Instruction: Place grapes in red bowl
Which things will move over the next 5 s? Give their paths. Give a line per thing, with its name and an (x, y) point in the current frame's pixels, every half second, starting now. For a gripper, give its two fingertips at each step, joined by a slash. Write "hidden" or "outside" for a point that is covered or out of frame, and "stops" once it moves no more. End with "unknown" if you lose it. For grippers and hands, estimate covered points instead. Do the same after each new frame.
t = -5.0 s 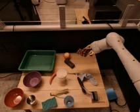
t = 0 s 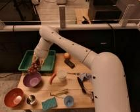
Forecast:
bunch of red grapes: (35, 66) (34, 68) (33, 70) (32, 72) (31, 74) (29, 76) (23, 78) (17, 82) (12, 87) (10, 90) (10, 93)
robot's right gripper: (35, 66)/(34, 65) (33, 68)/(32, 68) (32, 71)/(31, 70) (32, 72)/(30, 72) (31, 73)/(30, 73) (30, 74)/(29, 74) (23, 75)/(21, 74) (14, 81)/(13, 81) (8, 85)/(7, 86) (8, 88)/(2, 91) (14, 89)/outside

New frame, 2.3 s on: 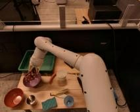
bunch of red grapes: (31, 75) (26, 76) (19, 80) (14, 86) (10, 88) (10, 92) (10, 95) (11, 96) stops
robot's right gripper: (31, 74)/(30, 74) (26, 74)/(25, 74) (18, 78)/(16, 78) (11, 84)/(9, 84) (7, 87)/(5, 88) (12, 89)/outside (15, 90)/outside (16, 90)/outside (15, 90)/outside stops

